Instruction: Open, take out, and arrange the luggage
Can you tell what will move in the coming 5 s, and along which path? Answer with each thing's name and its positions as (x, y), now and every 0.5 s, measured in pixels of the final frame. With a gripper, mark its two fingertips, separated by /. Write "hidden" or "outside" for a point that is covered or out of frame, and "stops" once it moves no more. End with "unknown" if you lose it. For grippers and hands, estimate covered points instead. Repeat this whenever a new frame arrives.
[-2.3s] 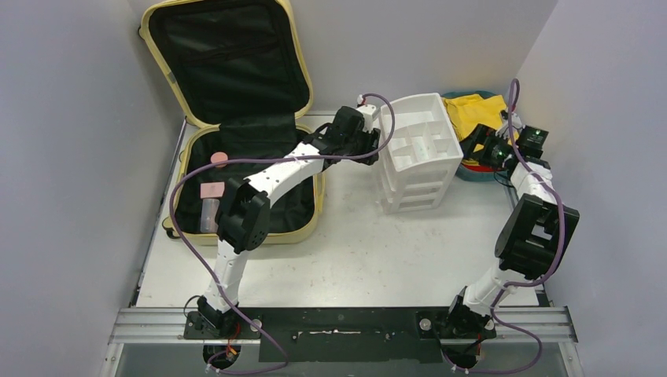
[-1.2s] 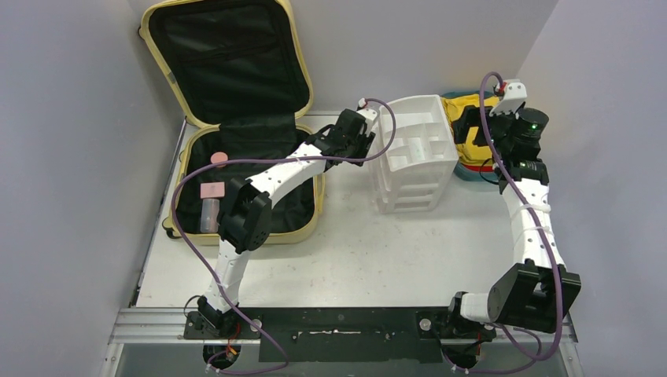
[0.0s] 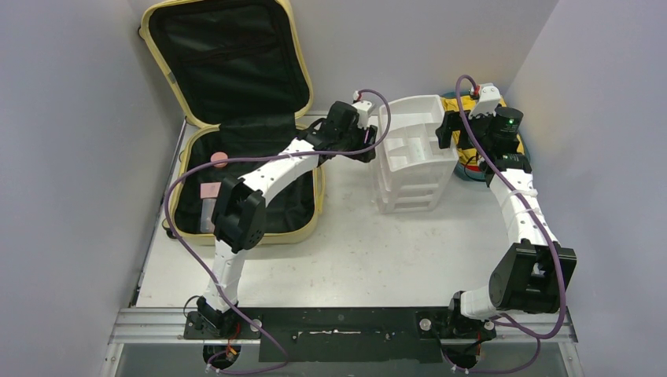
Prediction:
clear plastic drawer: (391, 169) (390, 169) (382, 169) (373, 169) (365, 169) stops
robot's left gripper: (361, 151)/(374, 156) (360, 156)/(372, 162) (359, 157)/(365, 160) (350, 157)/(354, 159) (346, 157)/(349, 159) (334, 146)/(353, 155) (236, 109)/(267, 113) (201, 156)/(230, 156) (211, 163)/(237, 163) (209, 163)/(235, 163) (215, 163)/(230, 162)

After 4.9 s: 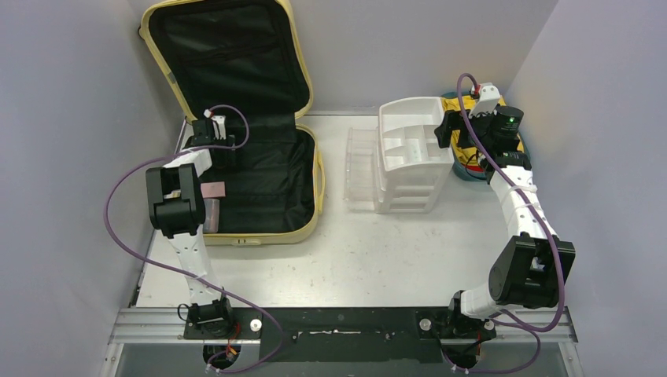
robot's left gripper: (214, 163)/(231, 162) (219, 158)/(232, 158) (254, 127)/(267, 129) (345, 131)/(355, 140) (366, 160)/(375, 169) (358, 156)/(375, 175) (245, 137)/(271, 145) (203, 182)/(230, 187) (206, 194)/(232, 198) (205, 195)/(227, 197) (222, 190)/(230, 190)

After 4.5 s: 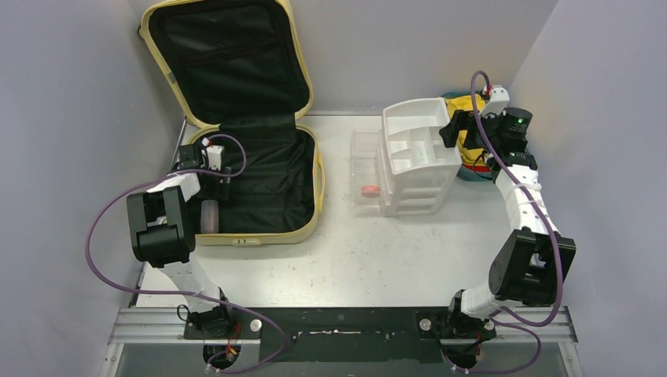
pink rectangular palette: hidden hidden (233, 183) (235, 184) (233, 190) (234, 194) stops
robot's left gripper: (207, 194)/(226, 196) (223, 187)/(232, 187) (220, 164)/(244, 172) (227, 175)/(246, 188) (228, 181)/(245, 192) (240, 178)/(246, 182) (230, 184)/(250, 198) (231, 189)/(250, 203) (240, 191)/(243, 194) (245, 162)/(262, 175) (230, 188)/(246, 206)

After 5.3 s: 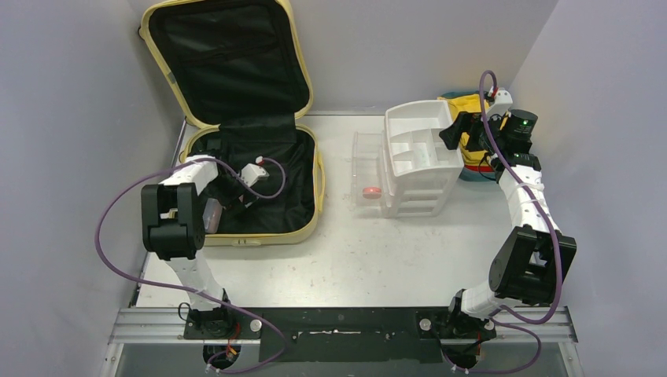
pink rectangular palette: (231, 197) hidden (235, 193) (235, 193) hidden hidden hidden hidden (233, 181) stops
translucent oblong case: (212, 216) (212, 216) (216, 214) (216, 213) (215, 214) (212, 211) (210, 205) (211, 202) stops
robot's left gripper: (229, 201)/(243, 220) (235, 207)/(241, 214) (240, 171)/(243, 173) (242, 159)/(260, 178) (233, 199)/(249, 217) (237, 205)/(241, 211) (221, 186)/(241, 203) (215, 174)/(238, 188) (215, 152)/(238, 167) (233, 162)/(247, 180) (237, 160)/(239, 182)

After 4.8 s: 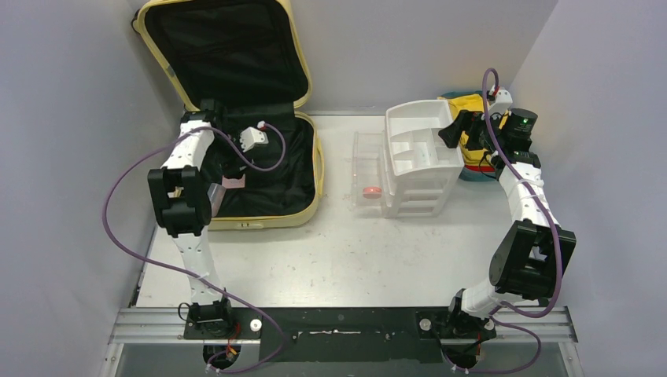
pink rectangular palette: (233, 181) (233, 181) (233, 181) (234, 181) (235, 178) (246, 165) (290, 137) (336, 119) (368, 118) (374, 135) (379, 160)
robot's left gripper: (235, 156)/(242, 178) (236, 168)/(235, 190) (235, 171)/(234, 191) (236, 179)/(235, 189) (235, 174)/(236, 185) (238, 162)/(239, 173) (265, 135)/(270, 146) (339, 96)/(346, 108) (360, 123)/(368, 131) (369, 134)/(376, 139) (367, 134)/(383, 145)

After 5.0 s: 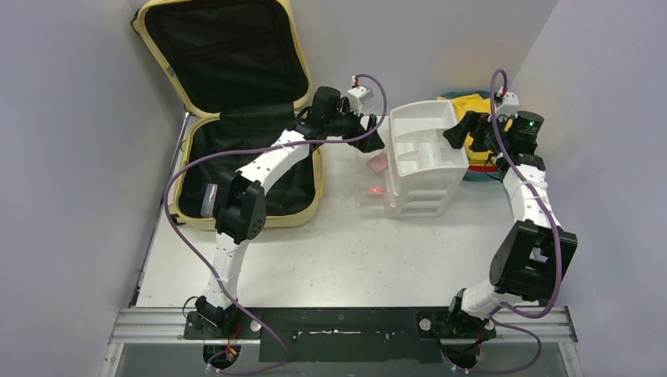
clear plastic drawer: (372, 173) (374, 174) (374, 175) (374, 175) (388, 175) (397, 175) stops
pink rectangular palette: (379, 162) (381, 165) (381, 165) (381, 166) (393, 167) hidden hidden hidden hidden hidden hidden
robot's left gripper: (367, 134)/(384, 146) (347, 127)/(365, 136) (338, 144)/(353, 151) (354, 153)/(356, 154) (370, 161)/(372, 162) (384, 163)/(386, 164) (372, 156)/(375, 157) (355, 141)/(359, 143) (363, 143)/(367, 145) (378, 154)/(382, 156) (381, 159)/(385, 161)
robot's right gripper: (447, 133)/(471, 133) (446, 136)/(467, 136) (447, 134)/(465, 132) (445, 135)/(461, 135) (438, 136)/(453, 133) (433, 136)/(448, 133) (441, 138)/(455, 136) (480, 134)/(495, 134) (461, 165)/(461, 165) (450, 171)/(450, 171) (432, 185)/(432, 185)

